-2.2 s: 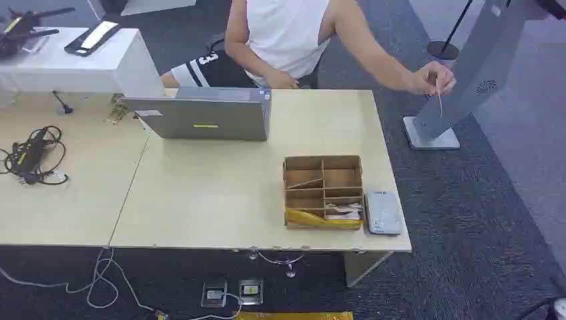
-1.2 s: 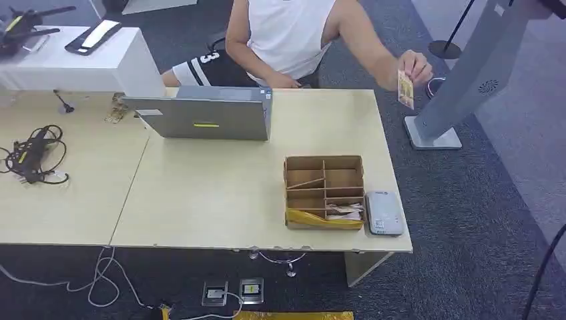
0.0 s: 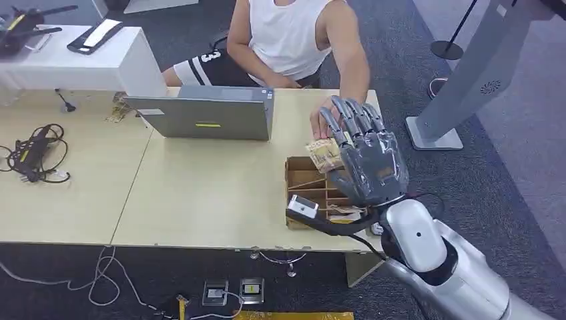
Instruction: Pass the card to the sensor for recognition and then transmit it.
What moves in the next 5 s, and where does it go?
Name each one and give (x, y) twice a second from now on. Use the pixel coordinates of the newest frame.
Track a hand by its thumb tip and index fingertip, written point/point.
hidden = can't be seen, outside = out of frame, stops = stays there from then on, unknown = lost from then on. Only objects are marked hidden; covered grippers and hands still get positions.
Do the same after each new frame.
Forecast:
yellow printed card: (325, 155) (332, 155) hidden hidden hidden (395, 162) (417, 180) (402, 195) (381, 210) (378, 214) (375, 219)
robot hand: (332, 175)/(322, 110) (334, 159)/(331, 100) (338, 141)/(339, 94) (346, 128)/(352, 92) (374, 135)/(380, 102) (401, 143)/(409, 111) (428, 164)/(439, 138) (413, 179)/(422, 153) (387, 197)/(397, 171) (383, 202)/(393, 177) (380, 207)/(389, 183)
human hand on the right: (320, 138)/(316, 139) (329, 149)/(324, 151) (316, 114)/(310, 114) (305, 87)/(299, 86) (301, 95)/(294, 96) (297, 104)/(288, 106) (296, 105)/(287, 108) stops

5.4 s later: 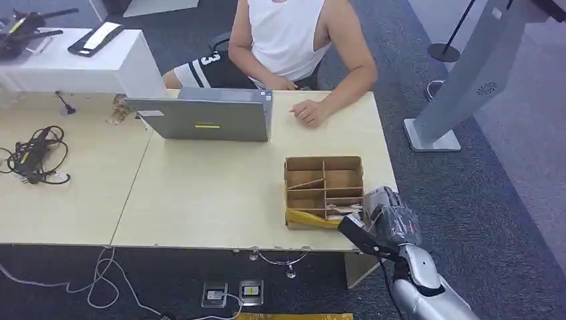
yellow printed card: (373, 222) (368, 198) (363, 171) (357, 128) (342, 103) (330, 110) (322, 113) hidden hidden hidden (311, 120)
robot hand: (377, 210)/(386, 188) (371, 183)/(384, 157) (365, 153)/(381, 122) (358, 111)/(373, 73) (343, 89)/(357, 45) (333, 92)/(345, 52) (329, 96)/(337, 63) (342, 103)/(343, 75) (343, 144)/(341, 103) (342, 193)/(337, 135) (342, 222)/(337, 156)
human hand on the right: (298, 108)/(289, 111) (338, 142)/(338, 152) (366, 162)/(374, 177) (348, 122)/(363, 141) (323, 103)/(338, 131) (326, 109)/(322, 124) (321, 107)/(320, 120) (320, 106)/(321, 113) (315, 110)/(314, 119) (309, 117)/(305, 127) (306, 121)/(300, 132)

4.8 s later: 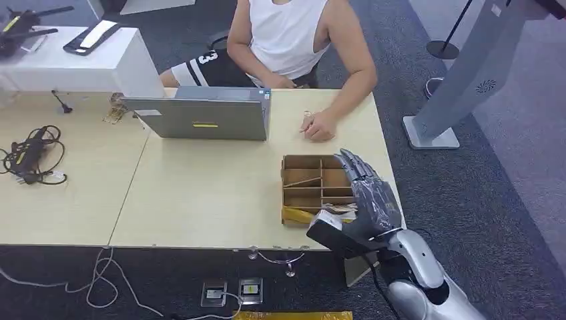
robot hand: (341, 223)/(335, 155) (343, 220)/(340, 157) (346, 217)/(346, 160) (356, 219)/(356, 165) (356, 227)/(356, 175) (345, 229)/(344, 176) (341, 228)/(341, 177) (340, 220)/(341, 179) (338, 213)/(341, 181) (338, 207)/(342, 181) (343, 195)/(350, 166)

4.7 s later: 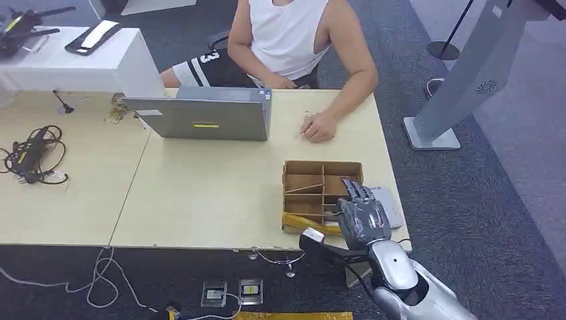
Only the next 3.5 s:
brownish printed card: (341, 214) (341, 214) (349, 154) (325, 142) hidden hidden (313, 153) (315, 147)
robot hand: (339, 206)/(343, 179) (347, 187)/(355, 157) (351, 136)/(364, 100) (325, 118)/(331, 84) (302, 110)/(308, 83) (319, 135)/(321, 82) (432, 134)/(447, 88) (511, 159)/(530, 118)
human hand on the right: (306, 121)/(300, 133) (306, 121)/(300, 133) (326, 109)/(335, 123) (313, 136)/(329, 144) (311, 135)/(320, 146) (315, 138)/(321, 149) (324, 145)/(323, 159) (325, 139)/(324, 153)

